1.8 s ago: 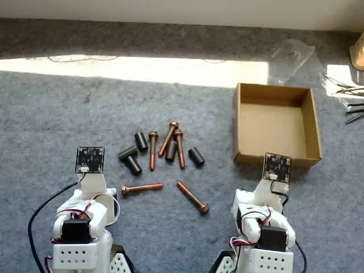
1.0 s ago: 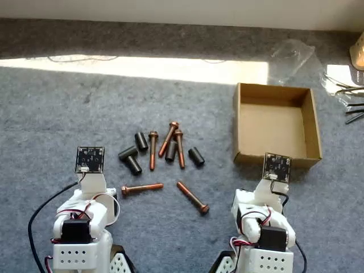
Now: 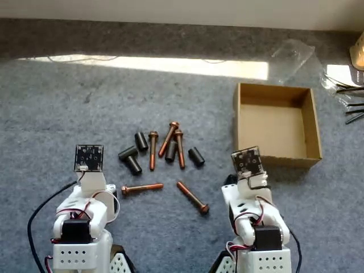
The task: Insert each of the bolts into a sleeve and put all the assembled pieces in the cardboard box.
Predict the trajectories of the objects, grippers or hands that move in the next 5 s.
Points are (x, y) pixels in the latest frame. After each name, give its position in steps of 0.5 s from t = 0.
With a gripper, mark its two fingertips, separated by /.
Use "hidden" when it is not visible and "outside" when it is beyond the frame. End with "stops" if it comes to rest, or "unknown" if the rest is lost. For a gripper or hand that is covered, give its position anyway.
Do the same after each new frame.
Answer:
left gripper: (101, 187)/(104, 187) (99, 178)/(103, 179) (95, 173)/(99, 175) (89, 163)/(92, 166) (96, 163)/(100, 165) (108, 166)/(111, 167) (106, 167)/(109, 168) (100, 168)/(103, 168) stops
right gripper: (231, 179)/(234, 178) (228, 196)/(231, 194) (236, 196)/(239, 194) (260, 185)/(264, 183) (261, 172)/(264, 171) (255, 160)/(259, 159) (225, 152)/(231, 150) (194, 149)/(204, 144) (188, 151)/(202, 143) (188, 156)/(204, 148) (189, 158)/(203, 150)

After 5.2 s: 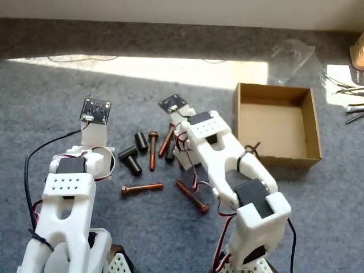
black sleeve: hidden hidden hidden hidden hidden (225, 150) (225, 157) (224, 160) (224, 160) (222, 159) (219, 158)
copper bolt: (153, 150) (153, 150) (153, 150) (153, 150) (153, 150) (153, 150) (153, 150) (153, 150) (153, 150) (150, 146) (146, 140)
left gripper: (100, 168)/(103, 168) (100, 168)/(103, 168) (100, 168)/(103, 169) (100, 169)/(103, 170) (102, 168)/(105, 168) (106, 163)/(110, 164) (133, 148)/(140, 150) (148, 147)/(163, 152) (146, 140)/(162, 142) (144, 134)/(158, 136) (144, 127)/(154, 130)
right gripper: (189, 160)/(203, 152) (192, 159)/(201, 153) (203, 153)/(213, 148) (214, 147)/(225, 143) (220, 147)/(232, 143) (219, 153)/(231, 150) (218, 160)/(231, 157) (218, 162)/(230, 159) (218, 162)/(230, 159) (215, 161)/(228, 158) (212, 160)/(225, 157)

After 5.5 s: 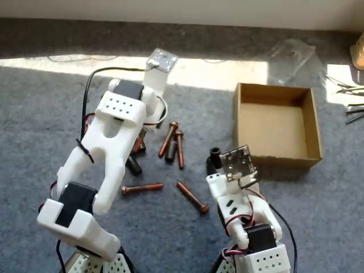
black sleeve: (216, 158) (193, 151) (187, 140) (186, 142) (183, 145) (181, 148) stops
copper bolt: (142, 134) (135, 138) hidden (144, 104) (158, 101) (171, 100) (174, 112) (177, 114) (176, 116) (176, 119) (174, 131)
left gripper: (143, 121)/(150, 124) (137, 124)/(144, 127) (136, 107)/(144, 109) (140, 95)/(150, 97) (153, 93)/(167, 94) (166, 91)/(181, 93) (168, 104)/(183, 106) (171, 105)/(186, 107) (171, 107)/(185, 109) (170, 110)/(185, 113) (167, 123)/(181, 125)
right gripper: (209, 159)/(222, 156) (185, 152)/(199, 146) (178, 141)/(195, 135) (177, 143)/(194, 138) (174, 147)/(190, 141) (173, 150)/(188, 143) (172, 151)/(187, 144) stops

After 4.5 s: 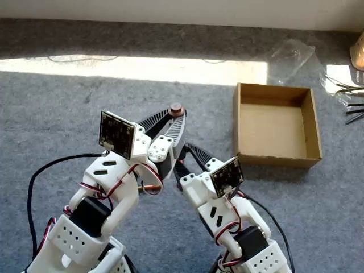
black sleeve: (180, 148) (179, 149) (178, 150) (178, 149) (178, 148) (179, 148) (182, 148) (202, 146) (229, 151) hidden hidden
copper bolt: (176, 119) (174, 131) (174, 138) (176, 141) (178, 145) (179, 145) (182, 145) (202, 144) (230, 149) (238, 140) (246, 131)
left gripper: (170, 110)/(185, 113) (167, 123)/(181, 125) (167, 130)/(182, 132) (170, 133)/(186, 135) (171, 134)/(196, 141) (169, 131)/(202, 145) (154, 117)/(186, 129) (133, 107)/(160, 114) (114, 115)/(118, 116) (113, 119)/(117, 120) (113, 124)/(116, 124)
right gripper: (173, 151)/(187, 144) (171, 152)/(185, 145) (171, 152)/(185, 145) (171, 152)/(186, 145) (172, 151)/(186, 144) (172, 151)/(186, 144) (176, 149)/(190, 143) (195, 144)/(210, 139) (223, 148)/(237, 146) (232, 138)/(244, 137) (240, 128)/(252, 127)

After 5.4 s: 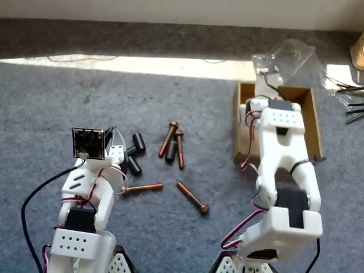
copper bolt: (252, 124) (252, 127) (251, 128) hidden hidden (243, 130) stops
left gripper: (112, 127)/(115, 127) (112, 127)/(115, 127) (112, 127)/(115, 127) (104, 126)/(108, 127) (96, 129)/(99, 129) (70, 134)/(74, 134) (64, 135)/(68, 135) (62, 136)/(65, 135) (53, 138)/(56, 137) stops
right gripper: (246, 120)/(258, 120) (245, 122)/(259, 121) (246, 116)/(262, 115) (236, 108)/(250, 106) (201, 135)/(213, 129) (162, 156)/(173, 147) (142, 165)/(154, 156) (131, 157)/(144, 148) (127, 160)/(141, 151) (127, 165)/(140, 156) (128, 168)/(139, 160)

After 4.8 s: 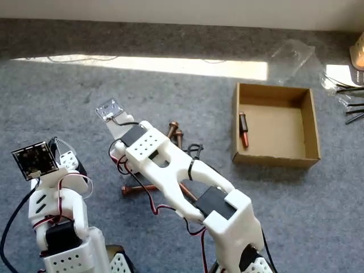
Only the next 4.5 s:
right gripper: (127, 168)/(140, 159) (129, 168)/(138, 162) (144, 156)/(154, 151) (159, 145)/(169, 140) (178, 142)/(188, 137) (202, 151)/(212, 148) (202, 156)/(213, 153) (202, 159)/(214, 154) (202, 160)/(214, 155) (201, 162)/(215, 155)

